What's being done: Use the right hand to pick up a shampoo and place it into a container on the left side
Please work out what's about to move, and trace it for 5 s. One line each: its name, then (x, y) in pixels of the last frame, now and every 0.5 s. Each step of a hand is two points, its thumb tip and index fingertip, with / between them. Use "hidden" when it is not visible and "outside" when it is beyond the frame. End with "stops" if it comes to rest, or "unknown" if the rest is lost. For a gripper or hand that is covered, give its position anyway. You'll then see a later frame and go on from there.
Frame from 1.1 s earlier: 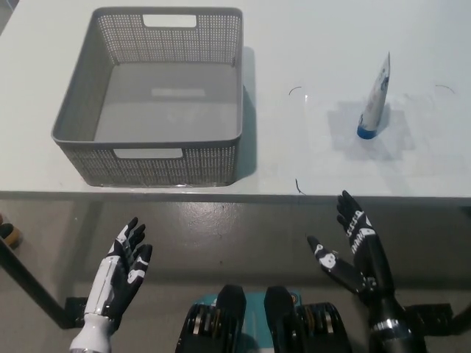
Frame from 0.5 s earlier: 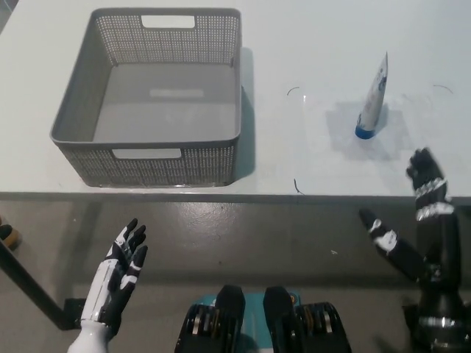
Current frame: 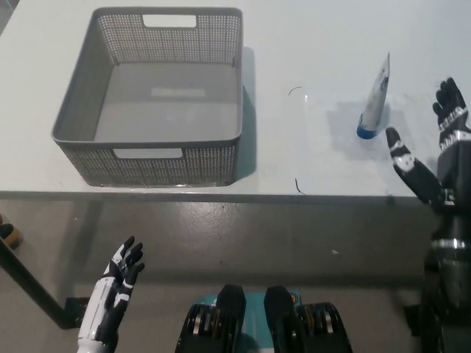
white shampoo tube with blue cap: (375, 103) (375, 103) (375, 103) (375, 103) (376, 102) (387, 105) (382, 48) (269, 12) (182, 33) (186, 73) (205, 114)
left robot hand: (142, 264)/(132, 238) (142, 265)/(132, 238) (144, 264)/(135, 238) (146, 262)/(136, 235) (145, 256)/(136, 229) (146, 251)/(137, 224) (146, 251)/(137, 224) (151, 256)/(142, 226) (159, 261)/(149, 228) (166, 265)/(157, 231) (170, 267)/(161, 232)
right robot hand: (389, 129)/(450, 78) (375, 92)/(425, 57) (366, 99)/(405, 80) (354, 98)/(386, 85) (363, 89)/(367, 76) (378, 81)/(375, 67) (374, 21)/(373, 13) (256, 0)/(255, 0) (162, 17)/(156, 2) (166, 47)/(164, 18) (175, 43)/(193, 11)

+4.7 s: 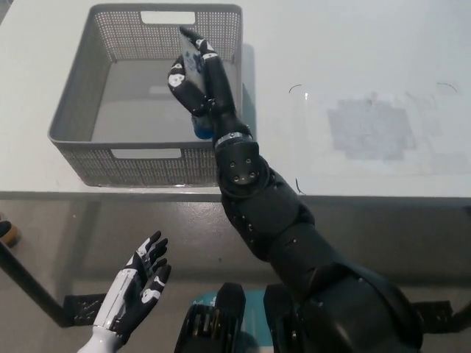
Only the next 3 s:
white shampoo tube with blue cap: (197, 87) (210, 132) (220, 129) stops
left robot hand: (169, 266)/(160, 232) (171, 267)/(162, 232) (173, 268)/(163, 232) (172, 261)/(163, 227) (155, 256)/(161, 224) (145, 255)/(157, 223) (143, 252)/(156, 220)
right robot hand: (180, 60)/(181, 28) (171, 32)/(201, 0) (233, 8)/(284, 0) (364, 54)/(431, 6) (350, 171)/(403, 118) (320, 254)/(359, 205) (312, 282)/(347, 232)

